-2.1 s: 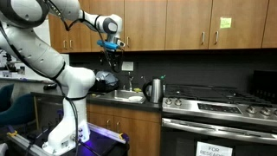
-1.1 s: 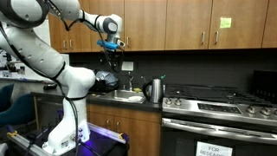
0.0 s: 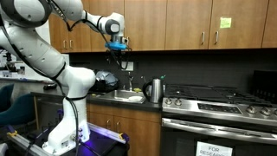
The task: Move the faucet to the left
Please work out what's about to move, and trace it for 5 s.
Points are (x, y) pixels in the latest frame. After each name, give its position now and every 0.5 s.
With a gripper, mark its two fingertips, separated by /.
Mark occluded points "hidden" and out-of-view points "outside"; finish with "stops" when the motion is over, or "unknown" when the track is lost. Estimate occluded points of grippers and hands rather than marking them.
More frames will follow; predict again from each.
gripper: (121, 66)/(110, 64) (126, 59)/(116, 58) (125, 65)/(116, 63) (123, 72)/(115, 69) (126, 76)/(118, 74) (129, 80)/(121, 79) (132, 79)/(124, 79) (132, 76)/(124, 77) (132, 74)/(124, 76) (133, 74)/(125, 76) (134, 73)/(126, 74)

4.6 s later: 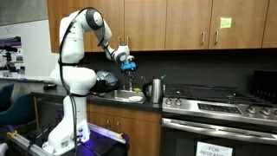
gripper: (133, 74)/(125, 76) (134, 73)/(127, 74) (135, 74)/(127, 75) (135, 74)/(128, 75) (135, 74)/(128, 75) (136, 74)/(128, 75) (138, 73)/(131, 75) (138, 74)/(130, 75) (137, 74)/(130, 75) (135, 74)/(128, 75) (134, 76)/(128, 77)

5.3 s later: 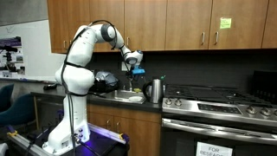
gripper: (134, 76)/(127, 77) (133, 77)/(127, 77) (132, 78)/(125, 78) (131, 77)/(124, 77) (130, 78)/(124, 77) (129, 80)/(122, 78) (127, 80)/(121, 78) (126, 81)/(119, 78) (125, 81)/(118, 78) (123, 81)/(117, 78) (122, 81)/(116, 78)

